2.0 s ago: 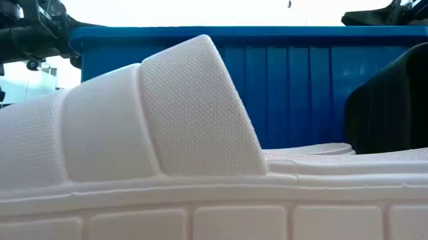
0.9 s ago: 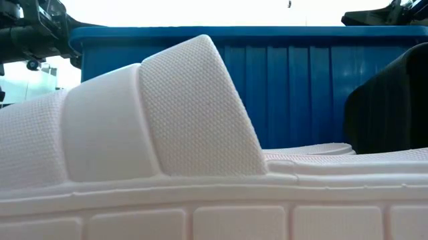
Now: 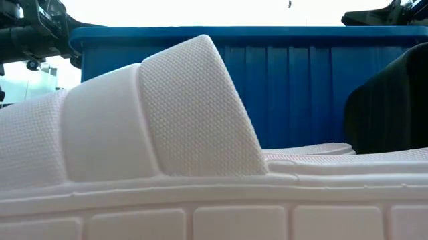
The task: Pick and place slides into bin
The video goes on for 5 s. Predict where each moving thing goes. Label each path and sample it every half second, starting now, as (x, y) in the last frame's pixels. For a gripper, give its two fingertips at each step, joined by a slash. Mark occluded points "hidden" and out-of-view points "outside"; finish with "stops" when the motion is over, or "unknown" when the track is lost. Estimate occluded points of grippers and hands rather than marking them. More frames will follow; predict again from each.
left gripper: (108, 29)/(108, 32) (108, 29)/(108, 32) (108, 23)/(103, 29) (108, 16)/(97, 27) (101, 9)/(73, 23) (86, 2)/(25, 18) outside outside outside outside outside
right gripper: (345, 14)/(341, 21) (345, 14)/(341, 21) (347, 9)/(343, 15) (349, 3)/(345, 8) (348, 2)/(345, 7) (345, 6)/(343, 11) outside outside outside outside outside

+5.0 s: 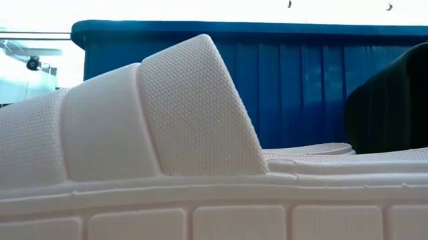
black slide sandal: hidden hidden hidden hidden hidden hidden (28, 24) (173, 1) (238, 0) hidden hidden
left gripper: outside outside outside outside outside outside outside outside outside (217, 93)/(198, 95) (201, 117)/(182, 117)

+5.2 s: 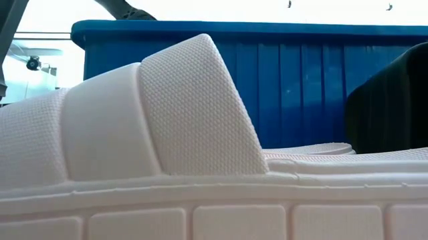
left gripper: (194, 127)/(175, 127) (186, 133)/(166, 133) (187, 137)/(154, 137) (196, 127)/(148, 127) (209, 94)/(159, 96) (211, 40)/(176, 47) outside outside outside outside outside

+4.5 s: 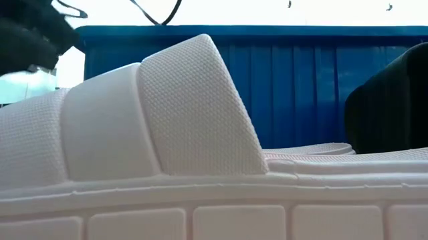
left gripper: outside outside outside outside outside outside (222, 71)/(204, 73) (206, 103)/(187, 105) (197, 121)/(170, 121) (205, 113)/(162, 114) (205, 81)/(155, 83)

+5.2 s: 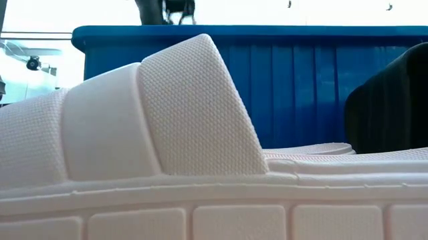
pale pink slide sandal: (231, 152) (231, 152) (231, 152) (231, 152) (231, 152) (231, 152) (231, 152) (231, 152) (219, 146) (205, 138) (194, 132)
left gripper: (204, 67)/(152, 69) outside outside outside (116, 71)/(213, 42) (133, 83)/(225, 70) (141, 118)/(226, 105) (135, 152)/(222, 138) (132, 153)/(207, 140) (130, 145)/(189, 135) (128, 139)/(175, 131)

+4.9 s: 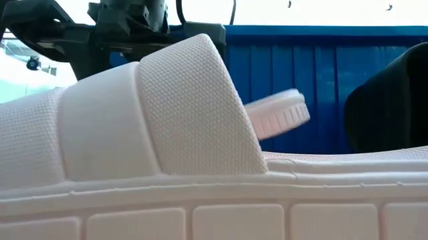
left gripper: (128, 139)/(175, 131) outside outside outside outside outside (251, 98)/(231, 99) (235, 120)/(215, 121) (229, 132)/(205, 133) (237, 128)/(195, 129) (249, 110)/(203, 112)

